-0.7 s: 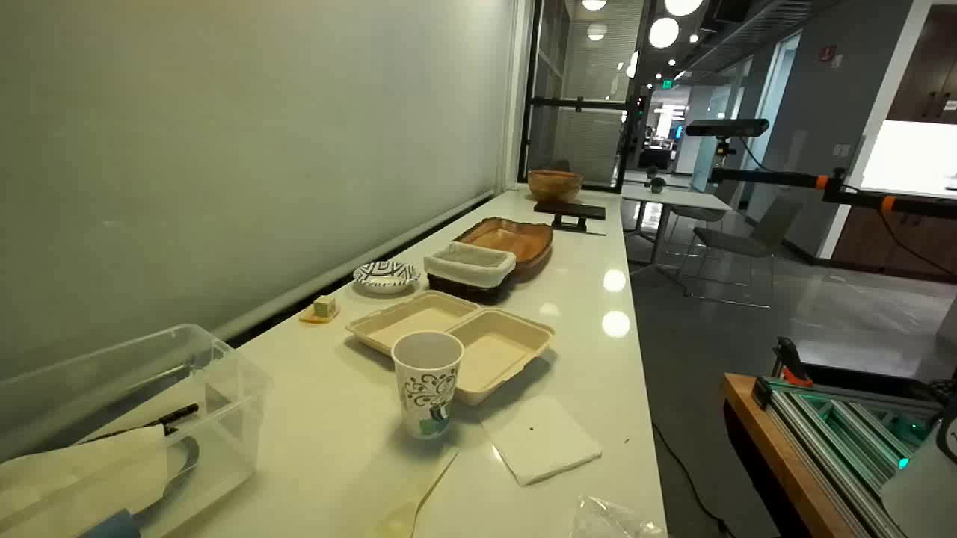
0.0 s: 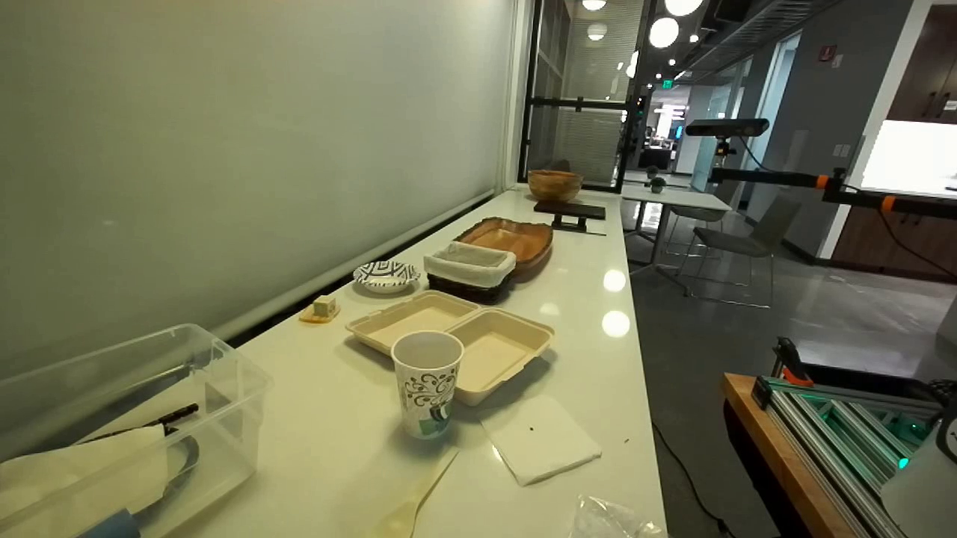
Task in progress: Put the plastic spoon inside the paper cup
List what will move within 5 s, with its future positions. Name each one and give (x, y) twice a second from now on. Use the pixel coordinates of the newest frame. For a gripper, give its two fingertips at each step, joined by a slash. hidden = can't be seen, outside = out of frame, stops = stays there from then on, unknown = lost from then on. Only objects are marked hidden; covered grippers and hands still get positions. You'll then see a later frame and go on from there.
gripper: (706, 30)/(721, 25) (673, 63)/(715, 60) (604, 145)/(667, 150) (540, 237)/(619, 266) (523, 263)/(604, 297) (524, 310)/(611, 340) (483, 374)/(568, 401) (456, 396)/(533, 414) (426, 429)/(502, 444) (414, 452)/(471, 466) (417, 466)/(456, 475)

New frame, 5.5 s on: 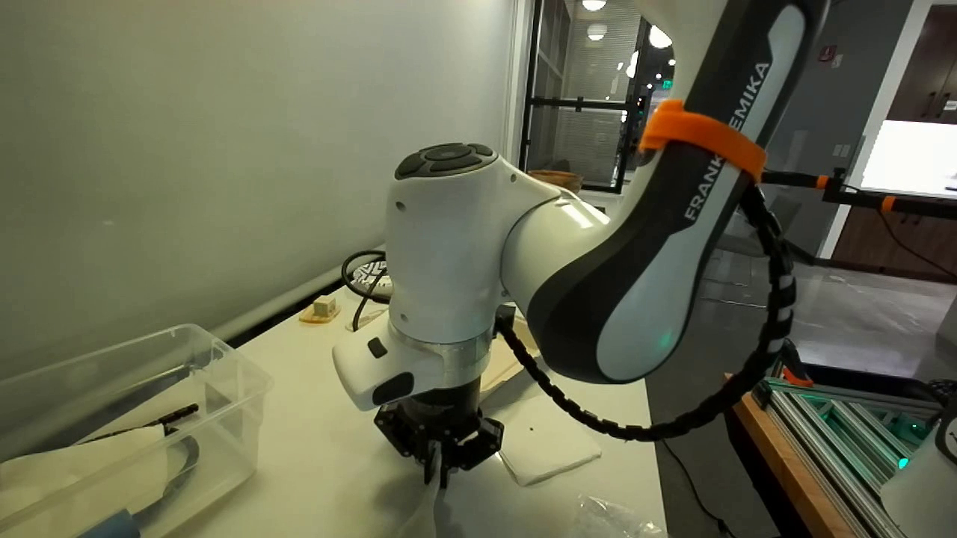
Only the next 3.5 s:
cream plastic spoon: (417, 504) (399, 505) (406, 401) (423, 294) (434, 275) (440, 324) (434, 351) (439, 374)
gripper: (431, 476)/(442, 478) (416, 475)/(428, 479) (436, 382)/(448, 386) (435, 219)/(446, 223) (454, 242)/(463, 246) (457, 289)/(465, 292) (436, 304)/(458, 312) (397, 269)/(453, 302)

